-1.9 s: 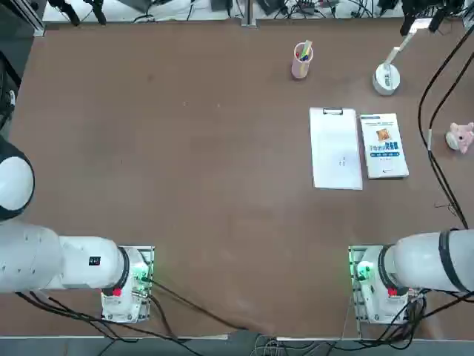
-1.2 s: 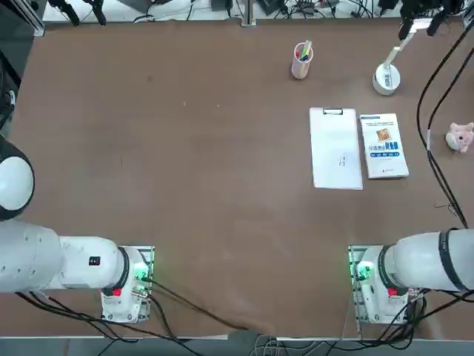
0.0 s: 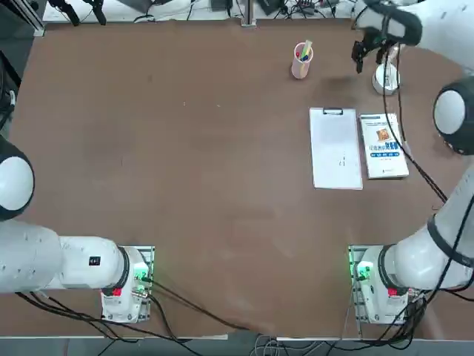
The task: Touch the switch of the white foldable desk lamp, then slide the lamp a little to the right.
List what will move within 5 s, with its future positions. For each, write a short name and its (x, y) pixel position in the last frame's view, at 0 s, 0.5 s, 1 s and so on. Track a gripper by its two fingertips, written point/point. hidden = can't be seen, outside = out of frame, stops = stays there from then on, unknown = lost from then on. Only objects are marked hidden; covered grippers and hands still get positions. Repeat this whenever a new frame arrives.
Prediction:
right gripper: (359, 72)/(378, 63) (361, 82)/(379, 74) (364, 87)/(382, 80) (366, 89)/(383, 82) (366, 91)/(378, 85) (367, 90)/(373, 88) (365, 92)/(371, 89) (364, 89)/(370, 86) (363, 86)/(369, 84) (363, 79)/(368, 77) (365, 70)/(371, 69)

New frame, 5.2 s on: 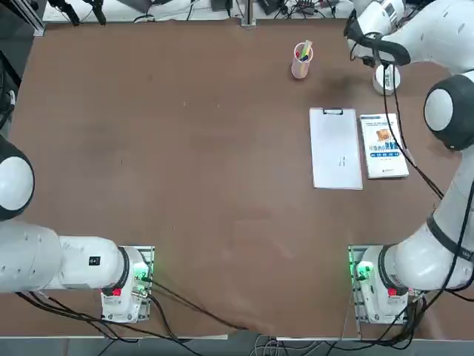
white foldable desk lamp: (399, 59) (399, 59) (399, 59) (399, 59) (399, 59) (399, 59) (399, 59) (399, 59) (401, 58) (410, 58) (428, 62)
right gripper: (368, 67)/(373, 65) (373, 62)/(381, 58) (378, 60)/(390, 54) (382, 62)/(398, 52) (386, 64)/(402, 52) (389, 62)/(401, 53) (392, 60)/(398, 55) (393, 59)/(397, 56) (394, 59)/(398, 55) (403, 57)/(407, 54) (422, 61)/(426, 57)

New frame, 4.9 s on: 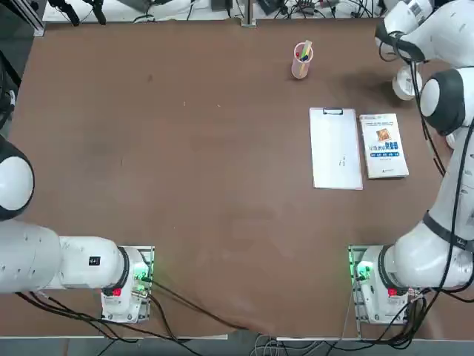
white foldable desk lamp: (424, 60) (433, 68) (433, 75) (431, 78) (429, 80) (429, 81) stops
right gripper: (417, 59)/(421, 55) (427, 67)/(431, 64) (427, 75)/(431, 71) (425, 78)/(429, 74) (423, 80)/(428, 76) (422, 81)/(429, 77) (421, 83)/(430, 76) (419, 82)/(431, 74) (417, 76)/(430, 67) (390, 58)/(406, 50) (372, 49)/(388, 37)

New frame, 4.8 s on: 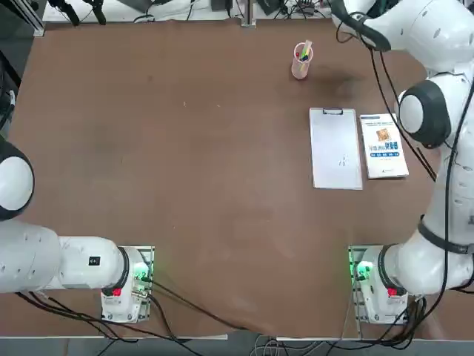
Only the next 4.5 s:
right gripper: (377, 49)/(394, 42) (368, 48)/(382, 32) (361, 50)/(378, 30) (379, 53)/(402, 38) (392, 44)/(420, 34) (395, 28)/(424, 24) (390, 24)/(419, 22) (397, 24)/(426, 24) (402, 26)/(431, 26) (404, 27)/(433, 27)

